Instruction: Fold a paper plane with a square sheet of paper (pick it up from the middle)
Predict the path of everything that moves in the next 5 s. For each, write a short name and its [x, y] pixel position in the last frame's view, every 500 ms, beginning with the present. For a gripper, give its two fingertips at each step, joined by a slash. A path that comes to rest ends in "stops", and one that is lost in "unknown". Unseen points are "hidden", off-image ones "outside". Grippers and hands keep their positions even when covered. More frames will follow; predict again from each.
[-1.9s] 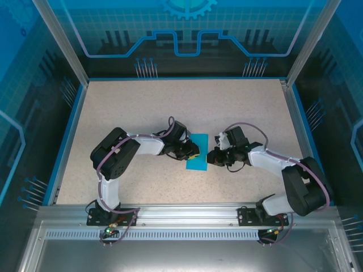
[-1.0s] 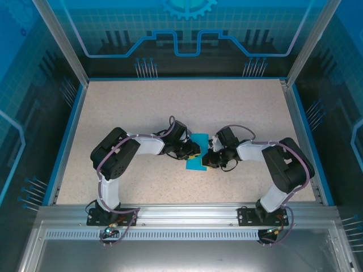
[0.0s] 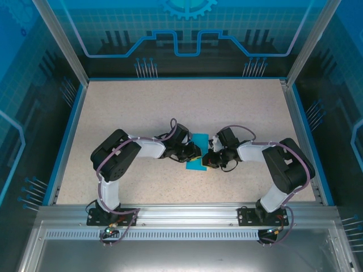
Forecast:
robot's left gripper: [198, 157]/[201, 156] [198, 157]/[200, 156] [195, 154]/[198, 153] [191, 150]/[194, 148] [189, 147]/[191, 146] [186, 144]/[189, 142] [197, 147]/[200, 145] [195, 153]/[198, 152] stops

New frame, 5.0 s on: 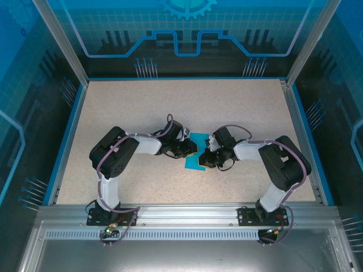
robot's left gripper: [195, 153]/[197, 152] [195, 153]/[197, 152] [195, 153]/[197, 152] [195, 153]/[197, 152] [195, 153]/[197, 152] [195, 153]/[197, 152] [195, 153]/[197, 152] [195, 153]/[197, 152] [194, 153]/[197, 152] [199, 153]/[201, 152] [198, 160]/[200, 159]
robot's right gripper: [199, 165]/[199, 165] [201, 167]/[201, 167] [203, 169]/[203, 169] [205, 170]/[206, 170] [198, 160]/[198, 161] [198, 165]/[198, 165] [203, 170]/[204, 170] [199, 162]/[201, 162] [201, 165]/[201, 166] stops

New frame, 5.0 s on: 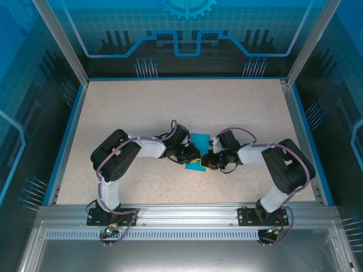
robot's left gripper: [198, 160]/[200, 159] [197, 159]/[199, 158] [192, 154]/[194, 153] [186, 147]/[189, 146] [196, 146]/[199, 145] [196, 152]/[198, 151] stops
robot's right gripper: [201, 165]/[201, 165] [201, 165]/[201, 165] [201, 165]/[201, 165] [201, 165]/[201, 165] [201, 165]/[201, 165] [199, 164]/[200, 164] [197, 162]/[199, 162] [202, 170]/[204, 170] [209, 167]/[211, 168] [208, 158]/[213, 160] [205, 158]/[210, 161]

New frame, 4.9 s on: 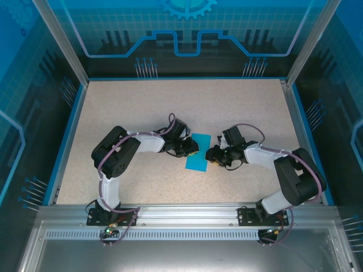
folded blue paper: [199, 152] [199, 152] [199, 152] [199, 152] [198, 152] [199, 149] [201, 145] [201, 146] [199, 150] [198, 151] [195, 151]
robot's left gripper: [195, 152]/[198, 151] [195, 152]/[198, 151] [195, 152]/[198, 151] [195, 152]/[198, 151] [194, 152]/[197, 151] [192, 147]/[195, 146] [184, 143]/[187, 141] [165, 139]/[169, 137] [141, 145]/[146, 141] [137, 148]/[144, 143] [169, 146]/[174, 143]
robot's right gripper: [206, 159]/[211, 161] [204, 157]/[209, 160] [203, 157]/[208, 160] [203, 157]/[207, 160] [202, 156]/[206, 159] [201, 156]/[204, 158] [204, 155]/[204, 155] [214, 141]/[214, 141] [205, 152]/[206, 152] [181, 160]/[190, 159] [198, 158]/[200, 158]

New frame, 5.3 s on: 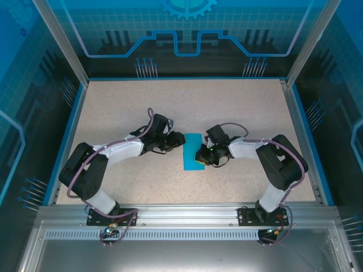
robot's left gripper: [180, 145]/[185, 142] [188, 146]/[192, 144] [187, 149]/[190, 147] [186, 151]/[189, 150] stops

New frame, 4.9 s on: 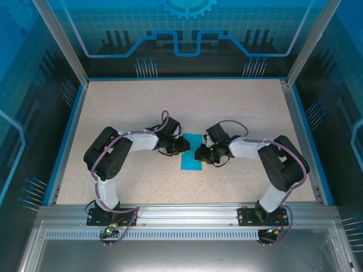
robot's right gripper: [196, 159]/[199, 160] [199, 156]/[203, 157] [195, 155]/[199, 157] [198, 154]/[202, 156] [200, 157]/[204, 159] [198, 157]/[203, 159] [197, 157]/[202, 159] [195, 154]/[199, 157] [195, 147]/[200, 149] [199, 139]/[204, 141] [193, 166]/[199, 168]

